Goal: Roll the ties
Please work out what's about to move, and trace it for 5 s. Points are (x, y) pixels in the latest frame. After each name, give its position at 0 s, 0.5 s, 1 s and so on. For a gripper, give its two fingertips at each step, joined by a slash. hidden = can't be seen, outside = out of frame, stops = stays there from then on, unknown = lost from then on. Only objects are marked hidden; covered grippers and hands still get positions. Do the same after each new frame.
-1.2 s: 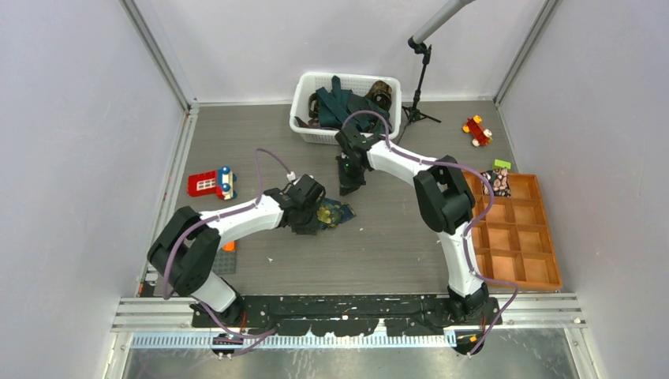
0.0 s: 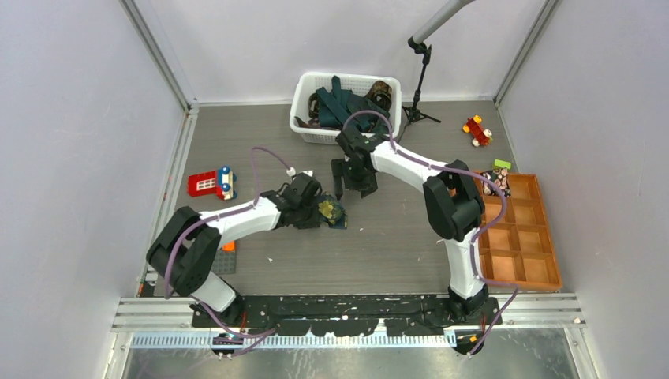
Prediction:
rolled blue and yellow patterned tie: (331, 211) (331, 211) (332, 212) (334, 213) (342, 211) (356, 206) (371, 202) (417, 207) (459, 224) (470, 230) (474, 233)
robot's left gripper: (317, 224)/(318, 224) (300, 203)/(322, 206) (310, 203)/(330, 205) (319, 207)/(337, 208) (328, 212)/(342, 213) (332, 220)/(339, 220) (360, 204)/(368, 204) (427, 193)/(435, 195) (459, 218)/(467, 222) (463, 222)/(471, 227) (469, 229)/(477, 235)
robot's right gripper: (339, 198)/(361, 196) (344, 202)/(368, 203) (351, 212)/(374, 215) (348, 217)/(371, 221) (346, 222)/(358, 225) (350, 217)/(362, 219) (395, 156)/(410, 160) (434, 150)/(450, 156) (446, 156)/(462, 163) (444, 161)/(459, 167) (444, 161)/(459, 168)

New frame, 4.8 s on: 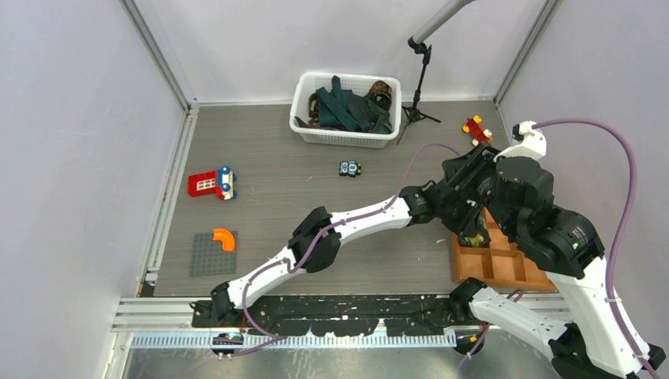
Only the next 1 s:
robot's left gripper: (469, 228)/(476, 234) (463, 223)/(483, 241) (453, 215)/(475, 238)

